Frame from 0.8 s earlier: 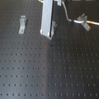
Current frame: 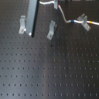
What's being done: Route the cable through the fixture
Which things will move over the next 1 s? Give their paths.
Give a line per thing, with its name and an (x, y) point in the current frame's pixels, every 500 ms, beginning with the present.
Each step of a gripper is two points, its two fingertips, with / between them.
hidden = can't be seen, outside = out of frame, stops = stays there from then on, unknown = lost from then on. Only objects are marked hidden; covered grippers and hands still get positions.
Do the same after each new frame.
white cable with colored bands: (68, 21) (67, 23) (67, 23)
robot gripper: (56, 9)/(57, 6) (54, 16)/(55, 14) (52, 19)/(53, 16)

